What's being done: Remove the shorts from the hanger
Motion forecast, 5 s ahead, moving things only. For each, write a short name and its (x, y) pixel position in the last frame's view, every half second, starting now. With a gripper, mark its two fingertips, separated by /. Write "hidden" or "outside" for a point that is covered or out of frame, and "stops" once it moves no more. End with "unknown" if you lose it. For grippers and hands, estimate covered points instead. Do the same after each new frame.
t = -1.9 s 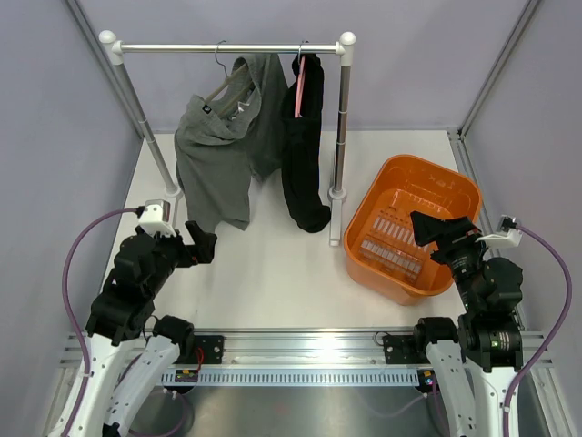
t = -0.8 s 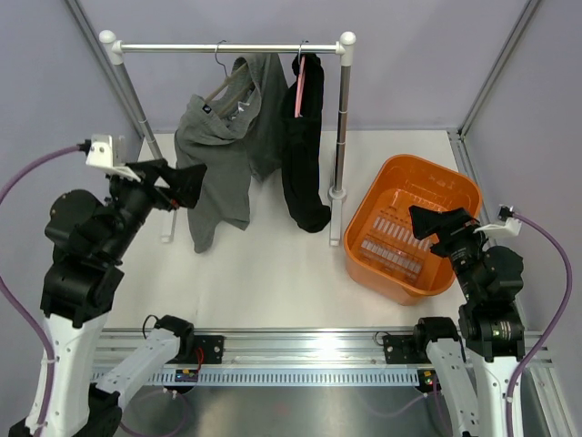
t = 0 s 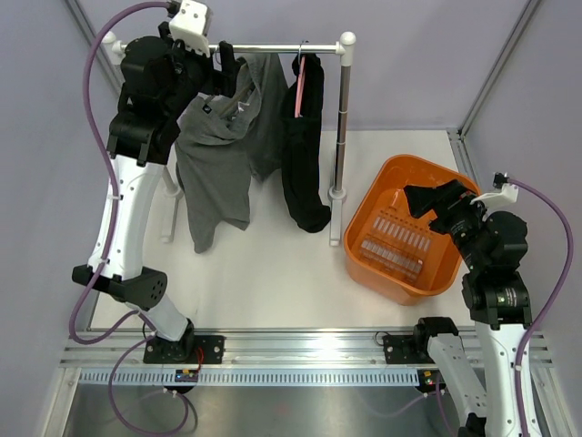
grey shorts: (227, 150) (227, 150) (226, 148) (226, 146) (232, 145) (233, 146) (227, 163) (220, 214) (232, 259) (230, 273) (229, 269)
grey hanger: (229, 89) (229, 89) (228, 88) (227, 87) (234, 85) (233, 84) (227, 107) (224, 168) (249, 228) (250, 243) (240, 241)
robot's left gripper: (203, 51)/(238, 63) (217, 70)/(244, 82) (211, 73)/(236, 83) (227, 80)/(246, 89) (244, 86)/(244, 86) (236, 86)/(237, 86) (226, 99)/(227, 99) (220, 158)/(221, 158) (255, 227)/(256, 228) (252, 236)/(253, 236) (240, 238)/(241, 239)
robot's right gripper: (408, 186)/(431, 198) (406, 186)/(430, 196) (402, 183)/(426, 194) (402, 183)/(425, 193) (402, 183)/(425, 193) (400, 184)/(424, 193) (394, 187)/(418, 194) (352, 206)/(375, 202) (292, 240)/(318, 228) (264, 235)/(291, 223) (282, 209)/(282, 209)

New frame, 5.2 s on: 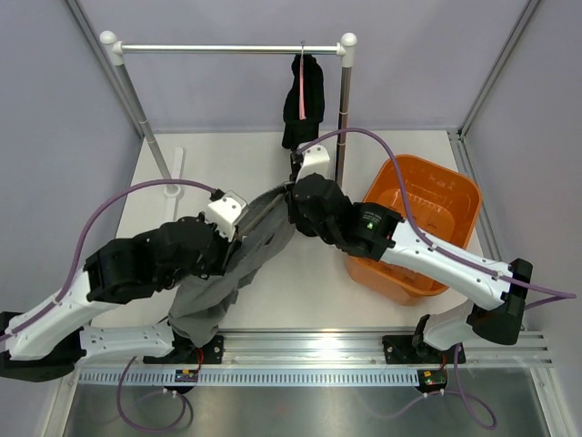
grey shorts: (229, 266) (226, 266) (226, 270) (224, 272) (220, 271) (250, 275) (350, 243) (423, 192) (418, 206) (402, 219) (401, 224)
grey hanger: (235, 239) (227, 238) (226, 208) (207, 172) (187, 156) (189, 146) (194, 154) (194, 173) (194, 189) (202, 198) (213, 181)
robot's left gripper: (239, 242)/(240, 243) (230, 239)/(231, 239) (231, 206)/(232, 207) (207, 166)/(209, 166) (186, 139)/(187, 139) (178, 126)/(179, 126) (191, 145)/(192, 145) (196, 161)/(197, 161) (196, 176)/(197, 176) (203, 187)/(204, 187) (220, 170)/(221, 170)
robot's right gripper: (291, 196)/(291, 196) (295, 195)/(295, 195) (252, 253)/(252, 253) (258, 244)/(258, 244) (230, 285)/(230, 285) (259, 275)/(259, 275) (407, 131)/(407, 131) (519, 73)/(519, 73) (447, 95)/(447, 95) (408, 166)/(417, 169) (403, 172)/(428, 181)

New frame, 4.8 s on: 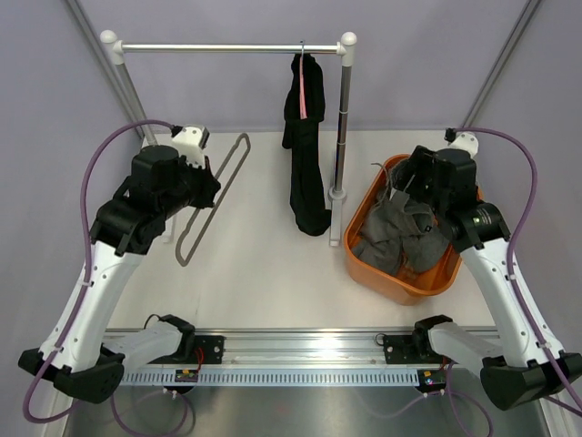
grey hanger: (211, 198) (216, 155) (225, 128) (224, 99) (221, 80) (222, 86) (219, 90) (213, 95) (215, 94) stops
robot's left gripper: (218, 185)/(219, 185) (221, 142)/(222, 142) (230, 117)/(231, 117) (226, 86)/(227, 86) (221, 68)/(222, 68) (223, 75)/(224, 75) (219, 78)/(223, 78) (208, 82)/(220, 83) (179, 76)/(203, 77) (278, 84)/(298, 89) (302, 74)/(322, 79)
robot's right gripper: (400, 173)/(424, 182) (401, 175)/(426, 182) (395, 180)/(419, 185) (391, 182)/(414, 185) (388, 178)/(411, 180) (387, 178)/(411, 180) (386, 179)/(410, 181) (389, 183)/(412, 185) (392, 185)/(415, 187) (393, 189)/(416, 190) (396, 192)/(420, 194)

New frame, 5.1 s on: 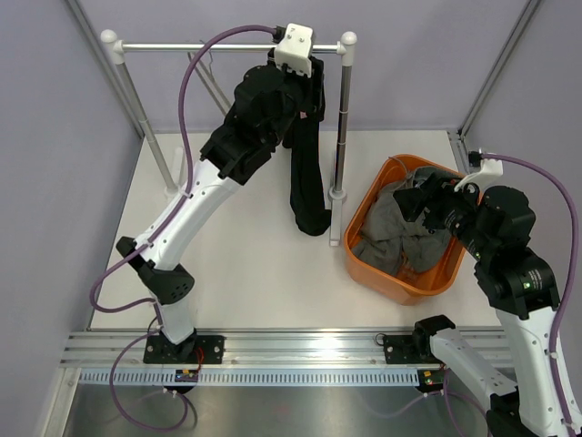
black shorts: (306, 144) (306, 144) (306, 144) (306, 145) (310, 143) (304, 130) (300, 139) (298, 145) (299, 142) (301, 140) (305, 135)
robot's left gripper: (301, 70)/(322, 75) (304, 79)/(318, 82) (298, 87)/(310, 89) (301, 88)/(316, 92) (303, 90)/(321, 92) (291, 99)/(305, 99) (282, 80)/(303, 81) (293, 79)/(314, 82) (291, 77)/(310, 83) (301, 83)/(313, 88) (306, 85)/(307, 86)

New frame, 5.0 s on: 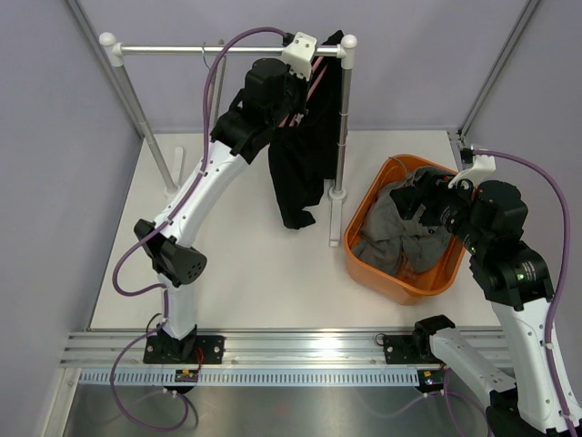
black shorts: (306, 135) (298, 141) (288, 164) (274, 220) (273, 249) (271, 251) (269, 251) (265, 254) (260, 260) (266, 262) (263, 277)
pink hanger: (303, 91) (295, 96) (285, 117) (274, 188) (273, 221) (269, 229) (264, 228) (257, 229) (254, 221) (248, 192) (251, 155)
robot's left gripper: (306, 85)/(307, 86) (297, 90)/(298, 91) (287, 105)/(288, 105) (280, 183)/(281, 183) (283, 218)/(284, 218) (278, 221)/(279, 222) (269, 228)/(270, 229) (263, 236)/(264, 236) (254, 230)/(255, 231) (243, 199)/(244, 200) (257, 172)/(259, 172)
robot's right gripper: (393, 191)/(417, 192) (393, 191)/(417, 192) (391, 192)/(415, 193) (340, 205)/(362, 200) (313, 207)/(338, 199) (324, 195)/(325, 195) (327, 177)/(327, 177) (336, 171)/(336, 171) (332, 181)/(332, 181) (303, 208)/(303, 208) (275, 232)/(275, 232)

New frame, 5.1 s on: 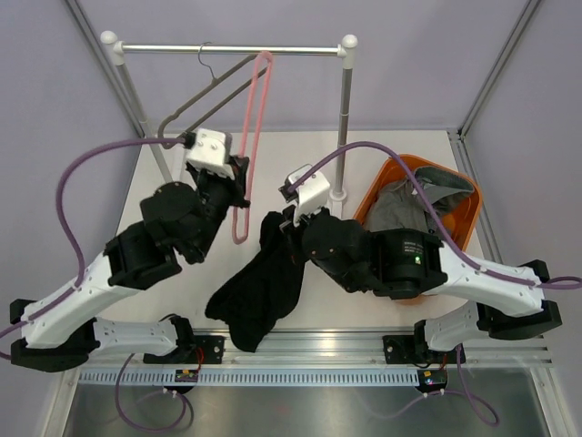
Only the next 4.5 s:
black shorts: (262, 280) (343, 205) (476, 178) (414, 189) (389, 219) (386, 230) stops
pink hanger: (251, 147) (256, 162) (271, 198) (267, 208) (263, 219) (275, 234) (287, 248) (285, 244) (265, 221) (256, 157)
robot's left gripper: (245, 158)/(246, 158) (249, 165)/(251, 165) (268, 198)/(269, 198) (266, 207)/(267, 207) (260, 218)/(261, 218) (268, 239)/(269, 240) (289, 246)/(290, 247) (291, 236)/(292, 237) (269, 210)/(269, 211) (263, 146)/(265, 147)
robot's right gripper: (282, 223)/(282, 223) (399, 103)/(399, 103) outside (447, 66)/(447, 66) (423, 164)/(423, 164) (410, 212)/(443, 219) (367, 168)/(385, 168) (330, 197)/(342, 195) (364, 171)/(384, 171) (399, 175)/(420, 177)

